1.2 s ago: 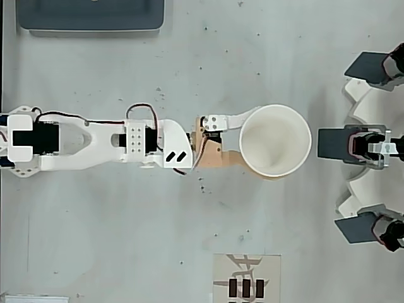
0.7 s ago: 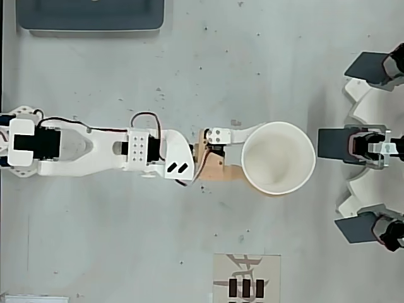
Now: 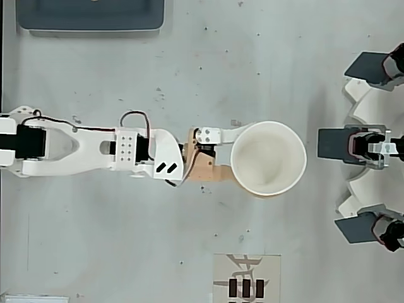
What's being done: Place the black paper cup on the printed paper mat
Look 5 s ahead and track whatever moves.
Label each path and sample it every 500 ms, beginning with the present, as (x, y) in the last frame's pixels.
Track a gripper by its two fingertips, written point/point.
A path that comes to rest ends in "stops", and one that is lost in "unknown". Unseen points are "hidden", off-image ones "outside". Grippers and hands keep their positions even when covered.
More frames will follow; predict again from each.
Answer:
black paper cup with white interior: (266, 158) (245, 157) (220, 156) (194, 160) (189, 208) (199, 251) (216, 286) (227, 296) (237, 300) (245, 302) (248, 302)
gripper: (268, 163)/(268, 157) (246, 162)/(247, 156) (222, 161)/(223, 155) (198, 165)/(199, 159) (190, 211)/(192, 205) (199, 253)/(202, 247) (217, 291)/(220, 286) outside outside outside outside

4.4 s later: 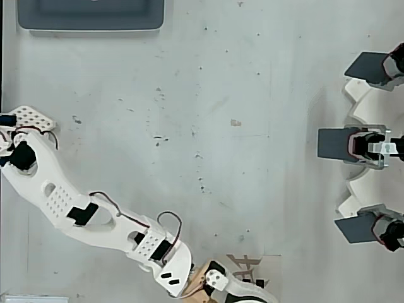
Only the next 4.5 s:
gripper: outside outside outside/(266, 292) outside/(260, 290) outside/(237, 270) (187, 288)/(219, 247) (189, 243)/(212, 194) (201, 181)/(207, 141) (234, 151)/(234, 115) (268, 144)/(268, 114)

